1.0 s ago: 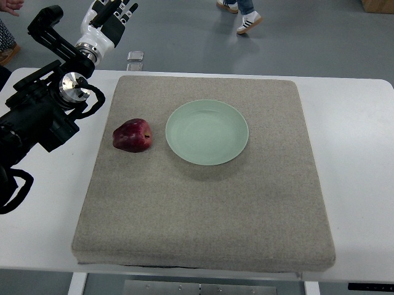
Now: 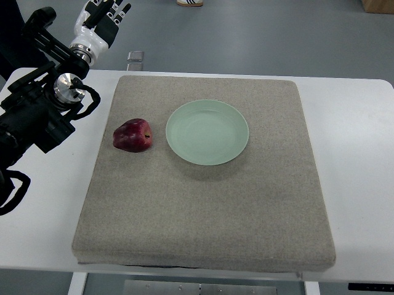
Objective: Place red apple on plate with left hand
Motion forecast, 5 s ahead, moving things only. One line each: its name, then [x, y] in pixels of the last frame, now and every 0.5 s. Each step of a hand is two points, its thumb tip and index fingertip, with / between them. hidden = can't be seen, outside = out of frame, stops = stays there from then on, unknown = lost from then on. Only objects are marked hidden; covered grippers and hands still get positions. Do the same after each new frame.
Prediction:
red apple: [132, 135] [132, 135] [132, 135] [132, 135] [132, 135] [132, 135] [132, 135] [133, 135] [134, 133] [144, 122] [176, 109]
black and white robot hand: [112, 1]/[110, 0] [136, 2]/[128, 0] [159, 2]/[146, 0] [177, 57]/[177, 15] [143, 112]/[165, 69] [132, 130]/[159, 91] [127, 145]/[156, 107] [126, 152]/[155, 118] [129, 152]/[155, 125] [140, 140]/[164, 113] [173, 129]/[195, 99]

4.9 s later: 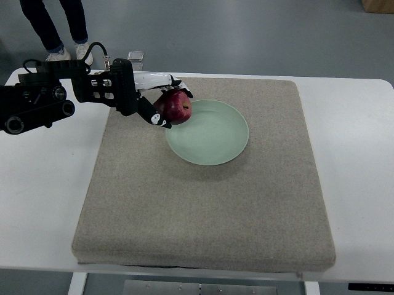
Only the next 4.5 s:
red apple: [173, 108] [188, 116] [193, 120] [198, 123] stops
black and white robot hand: [170, 127]/[192, 97] [186, 135]/[208, 106] [190, 139]/[212, 110] [195, 142]/[217, 113] [197, 132]/[220, 93] [194, 87]/[202, 53] [187, 18]/[171, 0] outside outside [107, 1]/[108, 0]

